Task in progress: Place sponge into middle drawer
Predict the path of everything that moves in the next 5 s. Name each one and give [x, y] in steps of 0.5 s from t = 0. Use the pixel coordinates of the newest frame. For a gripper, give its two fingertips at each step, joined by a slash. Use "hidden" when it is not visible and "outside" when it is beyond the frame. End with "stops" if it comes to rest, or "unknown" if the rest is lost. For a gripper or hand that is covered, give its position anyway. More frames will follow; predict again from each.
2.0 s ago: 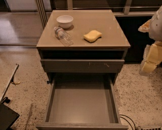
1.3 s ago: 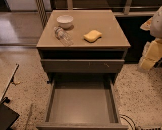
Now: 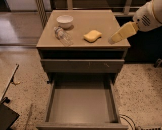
robot gripper with yellow fingers: [110, 41]/[117, 38] [108, 41]/[114, 38] [105, 40]/[112, 37] [98, 37]/[104, 36] [92, 37]/[97, 36] [89, 36]/[96, 36] [87, 36]/[94, 36] [84, 38]/[94, 38] [84, 39]/[95, 40] [85, 40]/[96, 41] [85, 40]/[97, 41]

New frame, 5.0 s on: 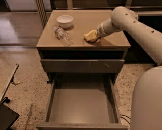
yellow sponge: [92, 36] [94, 36] [99, 42] [105, 57] [110, 70] [106, 80] [105, 84] [94, 90] [84, 97] [75, 104] [70, 104]
robot gripper with yellow fingers: [85, 40]/[97, 41] [88, 40]/[96, 41] [92, 46]/[99, 46] [98, 60]/[105, 61] [103, 74]/[109, 74] [100, 84]/[105, 84] [98, 87]/[104, 87] [90, 94]/[95, 94] [81, 102]/[85, 101] [72, 110]/[76, 107] [67, 111]/[72, 108]

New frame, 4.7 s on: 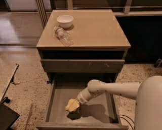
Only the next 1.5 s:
yellow sponge: [72, 105] [69, 104] [69, 106] [71, 109]
robot gripper with yellow fingers: [69, 111]/[74, 108] [66, 110]/[71, 108] [65, 111]/[70, 108] [65, 113]/[71, 108]

